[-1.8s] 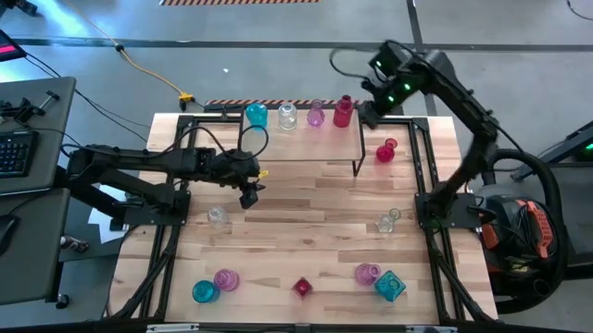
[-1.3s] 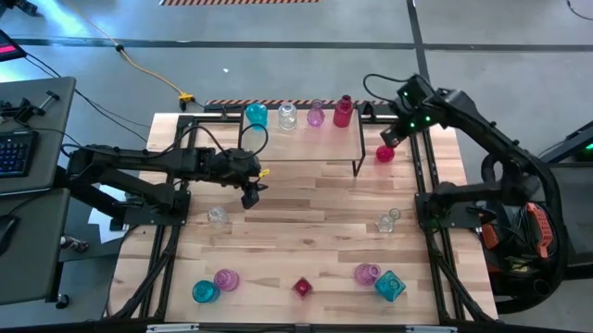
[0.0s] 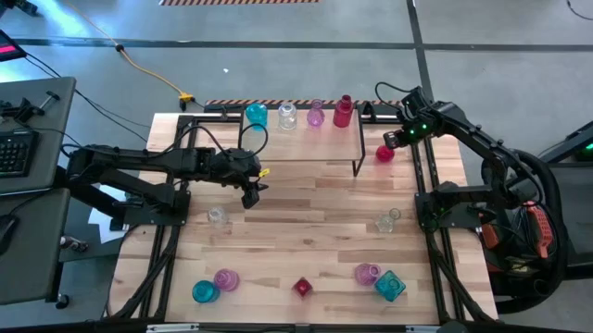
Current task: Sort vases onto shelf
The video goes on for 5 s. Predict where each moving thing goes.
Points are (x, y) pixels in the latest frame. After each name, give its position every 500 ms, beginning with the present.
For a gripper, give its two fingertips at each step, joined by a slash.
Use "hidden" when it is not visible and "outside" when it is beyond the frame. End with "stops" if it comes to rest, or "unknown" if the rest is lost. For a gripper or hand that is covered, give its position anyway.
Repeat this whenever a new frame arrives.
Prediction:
robot's right gripper: (395, 143)/(397, 143) (397, 149)/(400, 148) (395, 143)/(400, 143) (395, 144)/(400, 144) (390, 147)/(395, 148) (386, 152)/(391, 151) (383, 157)/(388, 156) (385, 153)/(390, 152) (393, 146)/(398, 146) stops

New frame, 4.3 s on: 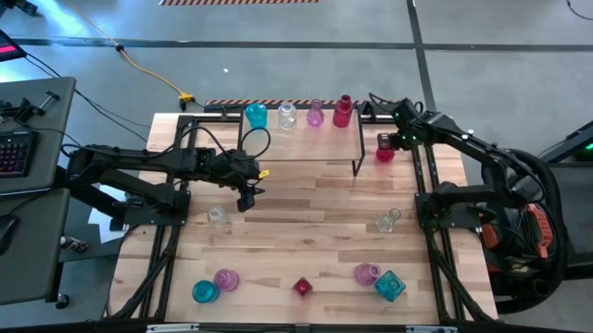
small round red vase: (386, 151) (386, 151) (393, 147) (394, 129) (389, 119) (369, 116) (354, 125) (347, 133) stops
robot's right gripper: (392, 145)/(397, 145) (392, 146)/(393, 146) (394, 146)/(394, 146) (398, 128)/(398, 128) (395, 114)/(395, 114) (376, 114)/(376, 114) (359, 122)/(359, 122) (351, 131)/(351, 131) (349, 128)/(349, 128) stops

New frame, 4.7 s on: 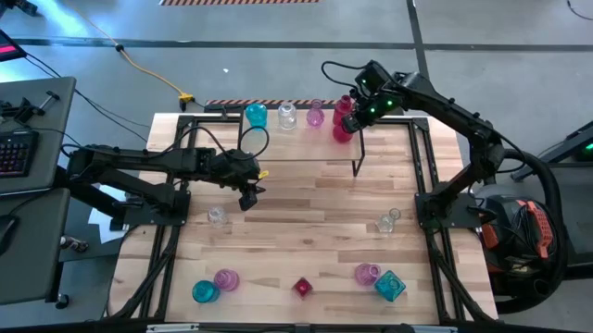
robot's left gripper: (262, 180)/(265, 190) (262, 180)/(265, 190) (262, 180)/(265, 190) (262, 180)/(265, 190) (262, 180)/(265, 190) (262, 180)/(265, 190) (262, 180)/(265, 190) (255, 197)/(258, 206) (242, 225)/(245, 234) (227, 250)/(229, 260) (217, 261)/(221, 270)
robot's right gripper: (349, 126)/(349, 126) (347, 125)/(349, 124) (347, 121)/(350, 119) (345, 119)/(348, 118) (348, 117)/(351, 116) (362, 115)/(365, 112) (388, 133)/(391, 131) (393, 153)/(395, 151) (384, 163)/(386, 161) (378, 168)/(379, 165) (373, 177)/(374, 175)

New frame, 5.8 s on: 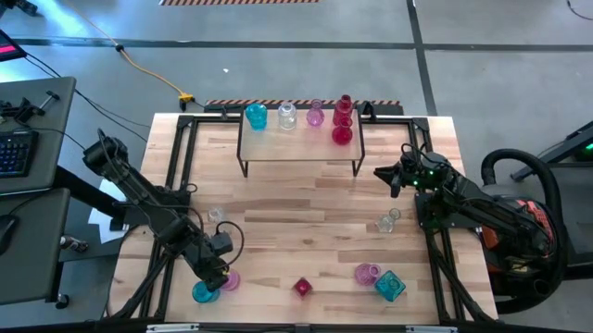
ribbed purple glass vase: (226, 279) (227, 279) (238, 278) (247, 252) (268, 203) (281, 156) (290, 131) (297, 132) (303, 133) (308, 134) (309, 132)
robot's left gripper: (218, 268)/(223, 278) (220, 272)/(222, 275) (228, 269)/(228, 270) (239, 243)/(240, 244) (261, 196)/(261, 196) (267, 150)/(267, 151) (280, 126)/(281, 127) (296, 126)/(296, 127) (299, 124)/(299, 126) stops

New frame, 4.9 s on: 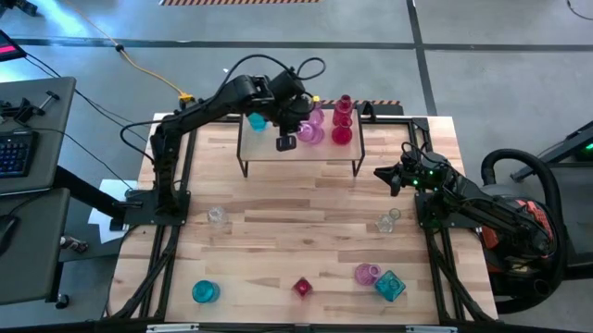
ribbed purple glass vase: (309, 132) (310, 131) (310, 132) (312, 134) (313, 134) (319, 132) stops
robot's left gripper: (301, 127)/(301, 129) (303, 126)/(303, 127) (302, 126)/(302, 128) (304, 124)/(304, 127) (307, 120)/(307, 123) (309, 117)/(310, 121) (309, 127)/(310, 131) (317, 159)/(317, 163) (302, 202)/(302, 205) (291, 221)/(291, 224) (265, 210)/(265, 214)

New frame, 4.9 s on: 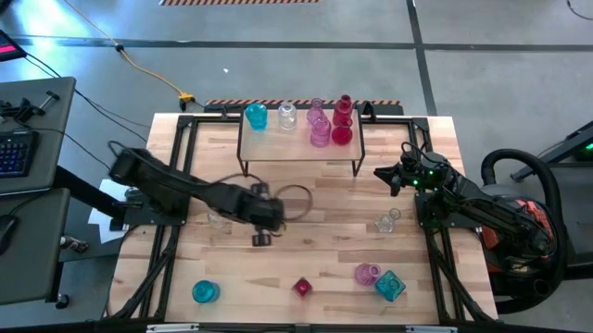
robot's left gripper: (273, 214)/(273, 217) (248, 189)/(249, 192) (225, 146)/(227, 150) (207, 120)/(209, 124) (206, 117)/(208, 120) (209, 121)/(212, 124) (209, 121)/(212, 124) (212, 124)/(214, 127) stops
robot's right gripper: (374, 172)/(375, 170) (374, 172)/(375, 170) (374, 171)/(375, 169) (376, 155)/(375, 156) (401, 127)/(398, 127) (380, 93)/(378, 93) (352, 84)/(354, 83) (347, 91)/(351, 89) (334, 109)/(338, 107) (331, 116)/(334, 114) (328, 119)/(332, 117)

